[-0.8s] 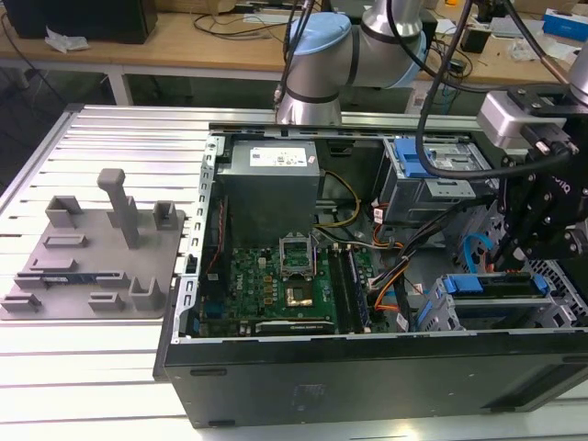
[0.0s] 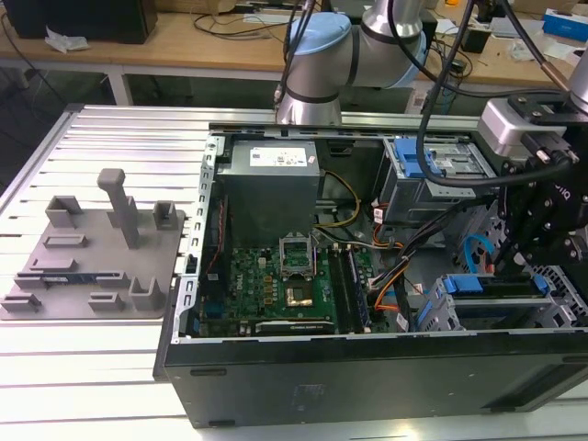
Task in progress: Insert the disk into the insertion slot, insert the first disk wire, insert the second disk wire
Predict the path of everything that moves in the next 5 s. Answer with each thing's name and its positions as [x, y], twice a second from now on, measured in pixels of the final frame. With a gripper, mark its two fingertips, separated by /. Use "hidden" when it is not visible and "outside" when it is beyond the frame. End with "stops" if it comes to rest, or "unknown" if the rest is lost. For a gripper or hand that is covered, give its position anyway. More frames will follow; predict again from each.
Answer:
gripper: [507, 263]/[510, 268] [507, 264]/[510, 268] [507, 264]/[510, 268] [508, 264]/[511, 269] [508, 265]/[511, 270] [507, 266]/[510, 271] [506, 268]/[509, 272] [505, 270]/[508, 275] [504, 275]/[507, 280] [508, 260]/[517, 275] [523, 237]/[527, 243]

